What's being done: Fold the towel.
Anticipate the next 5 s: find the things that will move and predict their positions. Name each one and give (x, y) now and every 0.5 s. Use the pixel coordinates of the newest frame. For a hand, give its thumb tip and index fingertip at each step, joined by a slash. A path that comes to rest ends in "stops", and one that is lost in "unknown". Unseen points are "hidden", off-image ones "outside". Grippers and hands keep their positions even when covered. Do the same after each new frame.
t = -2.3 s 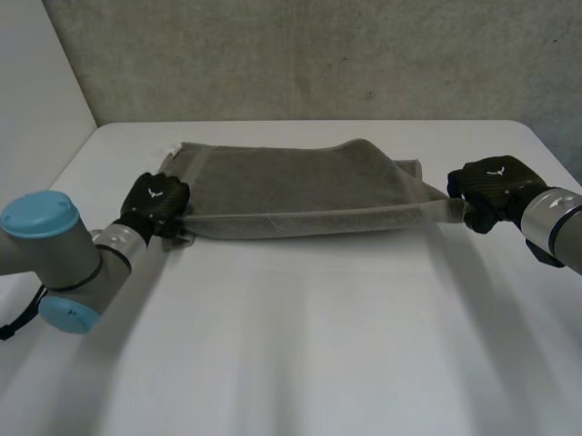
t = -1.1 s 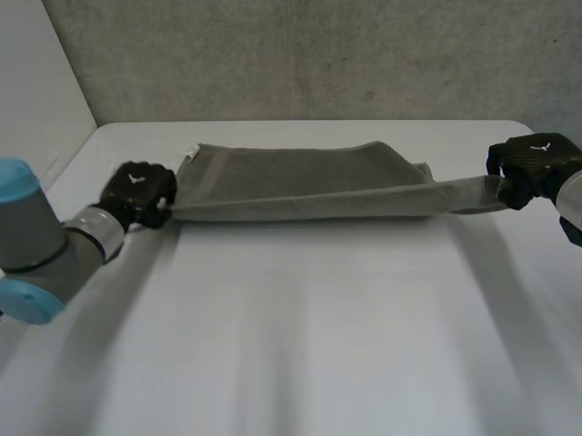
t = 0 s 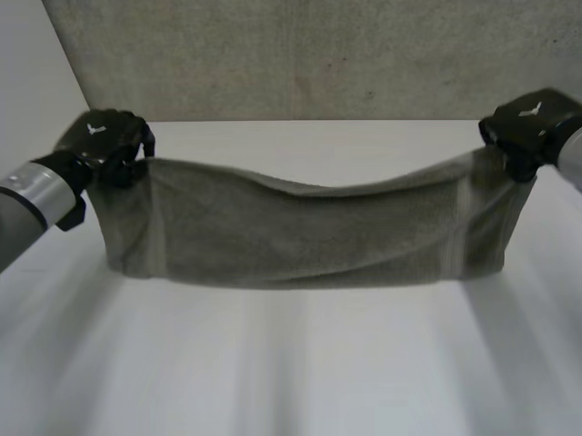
grey towel: (309, 231) (309, 238) (308, 246) (307, 252) (307, 251) (319, 250) (357, 253) (341, 257) (323, 258) stops
left hand: (138, 175)/(149, 154) (145, 181)/(159, 147) (153, 186)/(169, 139) (154, 198)/(174, 139) (164, 222)/(180, 162) (172, 240)/(183, 177) (173, 236)/(182, 171) (175, 237)/(185, 173) (186, 241)/(195, 179) (204, 245)/(212, 187) (221, 250)/(228, 196)
right hand: (517, 173)/(491, 146) (505, 188)/(480, 146) (493, 203)/(468, 146) (481, 229)/(454, 159) (480, 256)/(456, 209) (494, 272)/(474, 244) (478, 209)/(457, 179) (360, 206)/(342, 171) (326, 248)/(307, 204) (367, 282)/(342, 225) (408, 317)/(377, 247)

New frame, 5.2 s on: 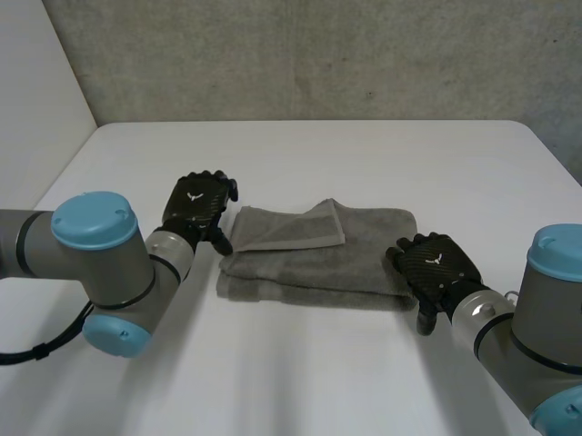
left hand: (228, 252)/(235, 199) (247, 249)/(253, 197) (265, 247)/(272, 195) (241, 253)/(252, 203) (254, 259)/(268, 209) (254, 253)/(264, 202) (247, 243)/(252, 192) (225, 233)/(232, 185) (234, 261)/(267, 222) (236, 271)/(256, 243) (225, 302)/(250, 273)
right hand: (424, 331)/(391, 255) (424, 333)/(389, 259) (425, 336)/(388, 262) (424, 335)/(387, 261) (420, 321)/(388, 244) (418, 319)/(387, 241) (417, 321)/(386, 243) (416, 323)/(386, 245) (417, 326)/(385, 248) (417, 326)/(385, 248) (422, 316)/(391, 237)

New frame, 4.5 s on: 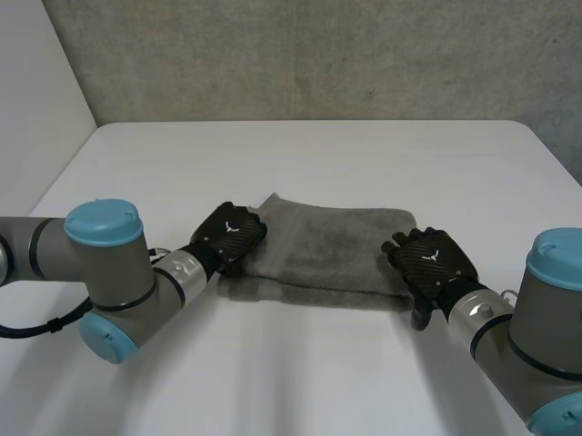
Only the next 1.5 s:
grey towel: (317, 255) (319, 260) (316, 262) (349, 269)
left hand: (236, 271)/(256, 243) (225, 302)/(250, 273) (211, 308)/(241, 260) (208, 273)/(228, 213)
right hand: (417, 326)/(385, 248) (422, 316)/(391, 237) (414, 315)/(389, 257) (456, 289)/(433, 251)

